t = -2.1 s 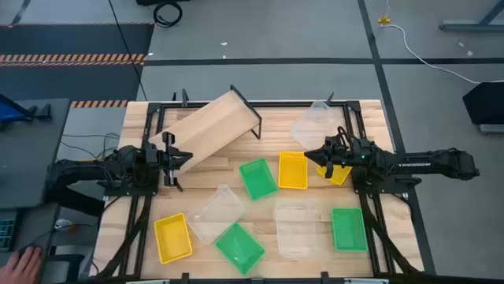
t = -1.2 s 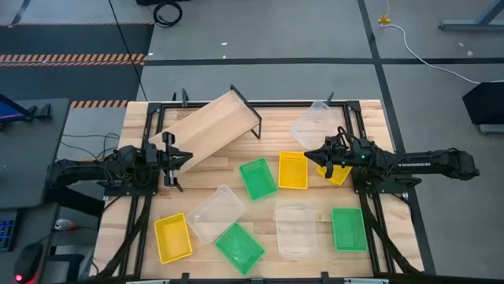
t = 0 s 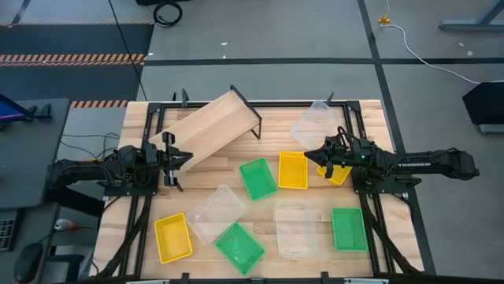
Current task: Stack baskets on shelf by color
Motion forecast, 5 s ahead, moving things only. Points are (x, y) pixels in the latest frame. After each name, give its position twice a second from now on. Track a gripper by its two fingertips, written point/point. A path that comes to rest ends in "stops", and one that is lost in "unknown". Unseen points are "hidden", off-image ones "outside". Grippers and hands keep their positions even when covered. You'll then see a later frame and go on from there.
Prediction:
robot's left gripper: (193, 154)/(194, 156) (193, 152)/(194, 154) (190, 146)/(190, 147) (191, 140)/(191, 141) (211, 118)/(211, 119) (205, 88)/(204, 89) (211, 87)/(210, 88) (224, 111)/(224, 116) (225, 141)/(225, 149) (253, 166)/(255, 174) (269, 178)/(271, 187)
robot's right gripper: (304, 153)/(304, 152) (304, 153)/(304, 152) (305, 149)/(305, 149) (305, 126)/(305, 125) (291, 99)/(291, 98) (319, 61)/(318, 61) (308, 69)/(308, 68) (292, 106)/(292, 105) (301, 138)/(307, 132) (318, 149)/(325, 140) (331, 149)/(336, 139)

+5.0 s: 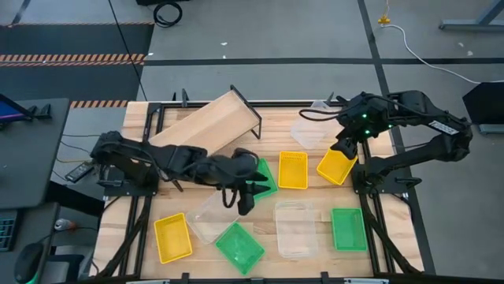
green plastic basket: (258, 179) (258, 179) (258, 179) (258, 179) (259, 180) (260, 180) (261, 181) (250, 167) (235, 153) (228, 145) (210, 143)
robot's left gripper: (269, 178)/(271, 187) (265, 188)/(267, 196) (262, 191)/(264, 201) (261, 187)/(264, 197) (262, 188)/(265, 197) (262, 194)/(263, 195) (269, 190)/(270, 191) (259, 173)/(260, 174) (239, 162)/(240, 163) (238, 158)/(239, 159) (214, 149)/(214, 150)
robot's right gripper: (331, 149)/(336, 139) (334, 145)/(340, 136) (338, 147)/(344, 137) (344, 146)/(350, 137) (345, 146)/(351, 137) (345, 146)/(351, 136) (345, 145)/(351, 135) (345, 143)/(351, 133) (345, 143)/(351, 133) stops

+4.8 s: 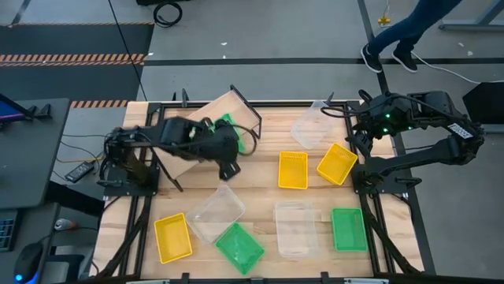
green plastic basket: (223, 138) (190, 151) (176, 153) (174, 151) stops
robot's left gripper: (229, 148)/(230, 148) (200, 157)/(201, 158) (190, 161)/(191, 162) (186, 161)/(189, 165) (186, 161)/(188, 164) (186, 162)/(187, 165) (183, 162)/(185, 164) (191, 158)/(192, 161) (190, 203)/(191, 207) (181, 239)/(185, 252) (178, 260)/(181, 274)
robot's right gripper: (345, 140)/(352, 130) (345, 137)/(352, 127) (345, 135)/(353, 125) (345, 135)/(353, 125) (344, 135)/(353, 126) (344, 135)/(353, 126) (343, 134)/(352, 125) (343, 135)/(351, 127) (344, 141)/(351, 131) (344, 146)/(350, 137) (351, 151)/(356, 144)

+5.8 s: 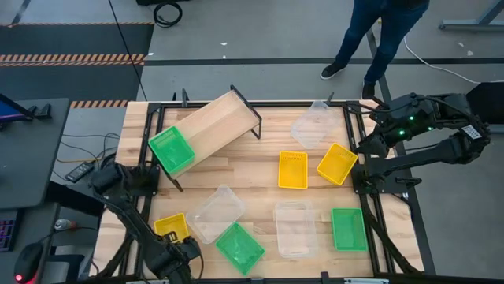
yellow plastic basket: (173, 238) (182, 234) (207, 215) (234, 177) (238, 135) (224, 121) (214, 130) (211, 130) stops
clear plastic container: (215, 214) (218, 212) (223, 208) stops
robot's left gripper: (179, 257)/(183, 268) (189, 257)/(190, 257) (219, 235)/(219, 235) (251, 200)/(251, 200) (242, 154)/(242, 154) (236, 138)/(236, 139) (223, 145)/(224, 146) (221, 143)/(222, 144) (220, 140)/(220, 141) stops
robot's right gripper: (353, 152)/(358, 146) (355, 152)/(357, 142) (351, 144)/(354, 133) (350, 139)/(354, 128) (349, 136)/(355, 127) (349, 136)/(355, 127) (351, 137)/(357, 129) stops

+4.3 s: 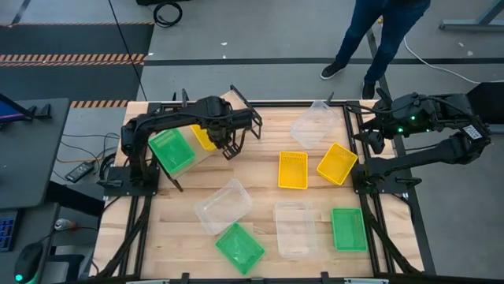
clear plastic container: (224, 207) (224, 207) (224, 207) (224, 207) (224, 207) (224, 207) (224, 207) (224, 207) (225, 207) (235, 195) (245, 184)
robot's left gripper: (220, 141)/(221, 143) (218, 139)/(222, 144) (220, 142)/(221, 143) (218, 140)/(219, 141) (218, 140)/(219, 142) (223, 150)/(224, 152) (216, 193)/(212, 199) (204, 208)/(193, 221) (210, 219)/(200, 230) (209, 217)/(202, 224) (222, 210)/(222, 211)
robot's right gripper: (352, 137)/(358, 128) (352, 138)/(358, 128) (354, 139)/(360, 129) (354, 139)/(360, 129) (354, 142)/(359, 132) (350, 143)/(355, 134) (347, 152)/(352, 144) (347, 156)/(351, 149) (347, 156)/(352, 150) (344, 152)/(350, 148) (340, 155)/(347, 150)

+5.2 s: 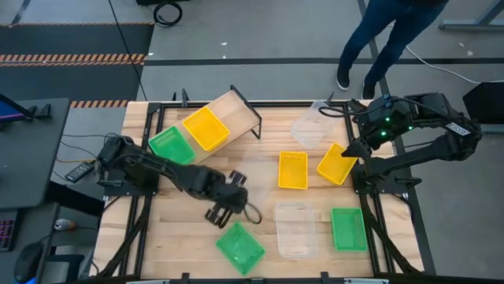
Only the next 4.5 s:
clear plastic container: (249, 179) (249, 124) (237, 90) (229, 96) (227, 103) (227, 109) (230, 112) stops
robot's left gripper: (238, 199)/(238, 200) (262, 143)/(262, 143) (251, 114)/(251, 114) (244, 118)/(244, 119) (245, 121)/(246, 122) (241, 122)/(243, 124) (239, 123)/(242, 127) (249, 126)/(252, 130) (247, 140)/(250, 144) (251, 135)/(253, 139)

